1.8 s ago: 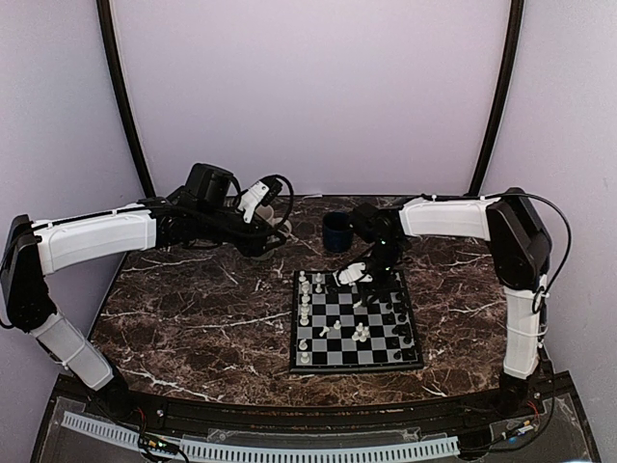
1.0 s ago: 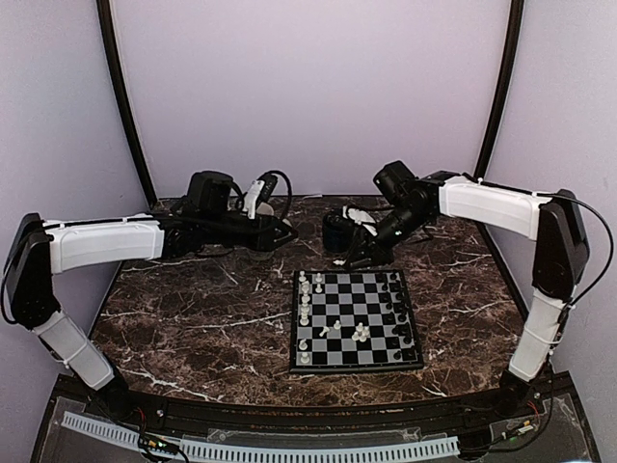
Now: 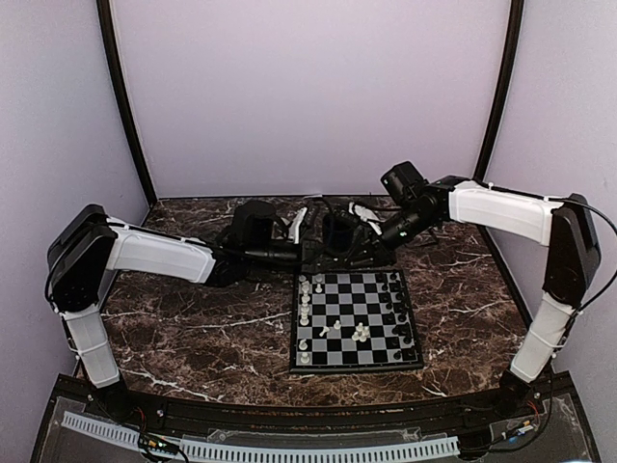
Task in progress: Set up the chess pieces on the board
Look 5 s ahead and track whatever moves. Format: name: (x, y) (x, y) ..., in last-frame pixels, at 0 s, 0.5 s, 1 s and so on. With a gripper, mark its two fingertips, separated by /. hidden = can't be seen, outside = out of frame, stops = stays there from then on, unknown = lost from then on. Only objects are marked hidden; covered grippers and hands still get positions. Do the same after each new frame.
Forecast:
white chess bishop: hidden (340, 268) (303, 316) (302, 326) (303, 329) stops
left gripper: (345, 259)/(343, 265) (339, 265)/(337, 270) (306, 312)/(300, 316) (307, 323)/(299, 326) (308, 325)/(300, 328) (308, 328)/(299, 331) (302, 314)/(294, 317) (291, 287)/(286, 291) (271, 258)/(267, 262) (245, 225)/(242, 230) (243, 223)/(240, 228)
right gripper: (345, 258)/(349, 265) (365, 251)/(364, 264) (374, 246)/(373, 260) (374, 246)/(373, 260) (373, 248)/(373, 262) (372, 249)/(372, 263) (366, 258)/(368, 272) (356, 273)/(360, 288) (343, 294)/(348, 307) (328, 320)/(334, 328) (324, 326)/(330, 334)

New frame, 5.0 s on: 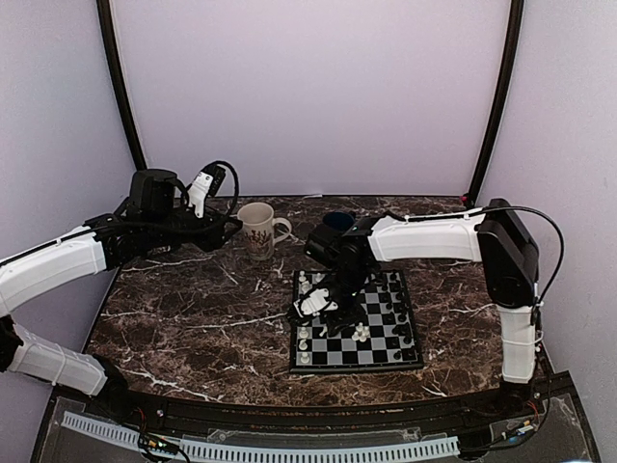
white chess pawn: (324, 331) (324, 332) (318, 321) (324, 264) (325, 254) (324, 254) hidden hidden hidden (329, 258) hidden
left gripper: (243, 223)/(240, 228) (243, 223)/(240, 228) (246, 224)/(243, 228) (268, 232)/(265, 238) (308, 245)/(305, 254) (323, 245)/(320, 256) (327, 251)/(325, 258) (328, 252)/(326, 258) (329, 253)/(326, 258) (330, 254)/(326, 259) (327, 271)/(322, 275)
right gripper: (324, 326)/(330, 335) (323, 329)/(328, 334) (319, 318)/(324, 323) (326, 261)/(330, 266) (328, 253)/(330, 257) (327, 252)/(330, 257) (327, 252)/(330, 257) (329, 250)/(330, 257) (350, 249)/(350, 259) (377, 247)/(375, 262) (383, 247)/(381, 262)

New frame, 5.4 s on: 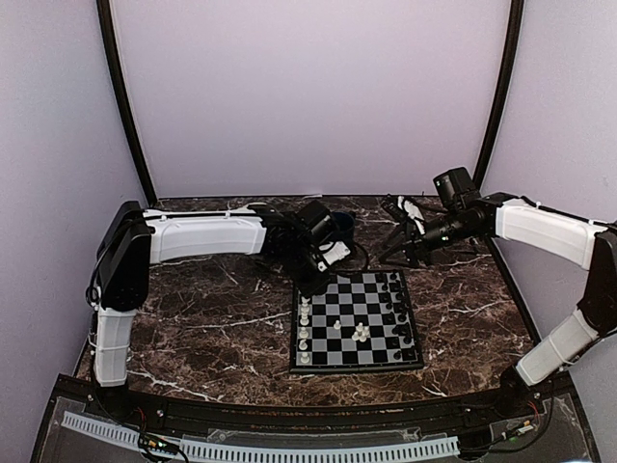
left gripper: (322, 291)/(314, 295) (326, 297)/(317, 299) (336, 299)/(322, 302) (337, 302)/(321, 307) (336, 304)/(321, 309) (333, 303)/(321, 307) (330, 305)/(319, 308) (329, 305)/(319, 308) (328, 305)/(319, 308) (341, 311)/(329, 315) (345, 318)/(333, 321)

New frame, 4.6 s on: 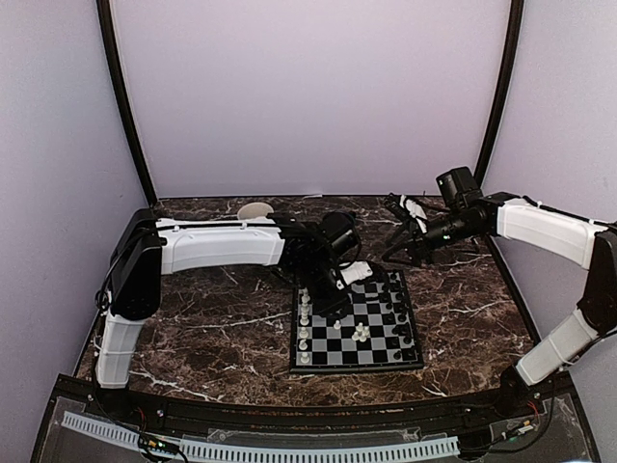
white chess pawn: (336, 325) (336, 325) (336, 325) hidden hidden hidden (320, 308) stops
left gripper: (345, 313)/(333, 317) (344, 319)/(333, 322) (338, 321)/(331, 324) (332, 318)/(325, 321) (324, 310)/(316, 313) (324, 309)/(315, 312) (317, 285)/(307, 289) (287, 235)/(280, 244) (265, 187)/(262, 195) (266, 193)/(263, 199) (267, 196)/(263, 202)
right gripper: (386, 243)/(383, 258) (386, 243)/(383, 258) (386, 243)/(383, 258) (386, 243)/(383, 258) (386, 243)/(383, 258) (386, 243)/(383, 258) (383, 239)/(380, 255) (370, 249)/(367, 264) (355, 287)/(358, 296) (357, 312)/(360, 319) (357, 324)/(361, 328)

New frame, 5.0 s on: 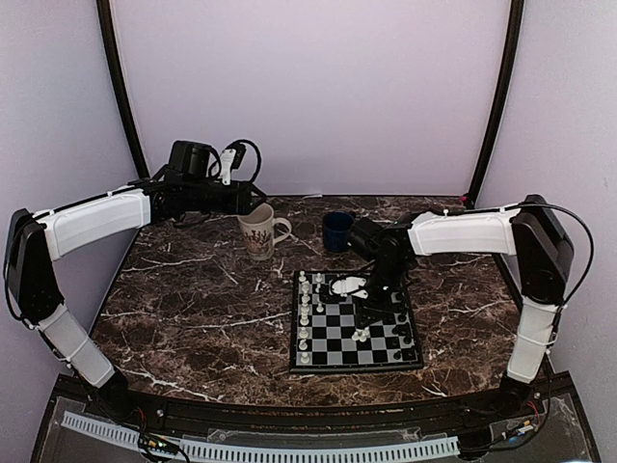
white chess pawn: (360, 328) (351, 311) (325, 311) (320, 316) stops
white chess pawn: (365, 332) (365, 332) (365, 332) (365, 332) (365, 332) (365, 332) (365, 332) (365, 332) (365, 332) (360, 328) (337, 314)
right gripper: (358, 325)/(362, 329) (349, 307)/(353, 311) (323, 308)/(327, 312) (318, 313)/(322, 317) (317, 314)/(321, 319) (329, 316)/(335, 323) (364, 320)/(369, 326) (363, 322)/(368, 328) (364, 324)/(368, 329) (359, 322)/(363, 325) (336, 310)/(339, 314)

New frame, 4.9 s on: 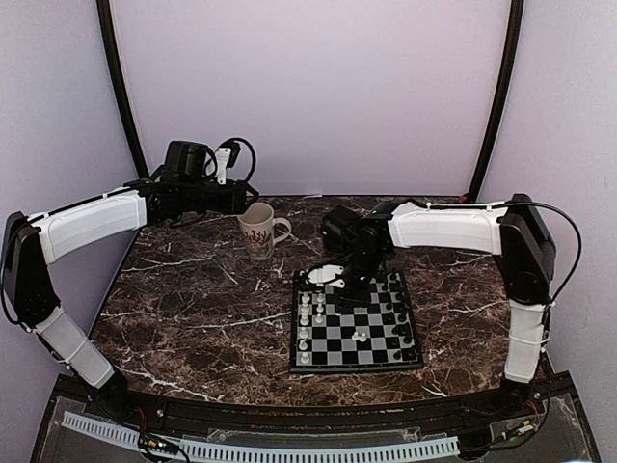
white chess pawn: (340, 312) (326, 325) (320, 331) (320, 332) (320, 332) (320, 332) (320, 332) (320, 332) hidden hidden hidden
white chess pawn: (356, 336) (356, 336) (356, 336) (356, 336) (356, 336) (356, 336) (356, 336) (348, 330) (327, 337) (319, 342) (319, 342)
right gripper: (338, 308)/(342, 312) (324, 321)/(328, 325) (318, 327)/(322, 332) (317, 323)/(322, 329) (343, 326)/(348, 331) (352, 330)/(357, 335) (353, 331)/(357, 336) (346, 327)/(350, 331) (325, 333)/(329, 337) (317, 338)/(321, 342) (316, 339)/(321, 343)

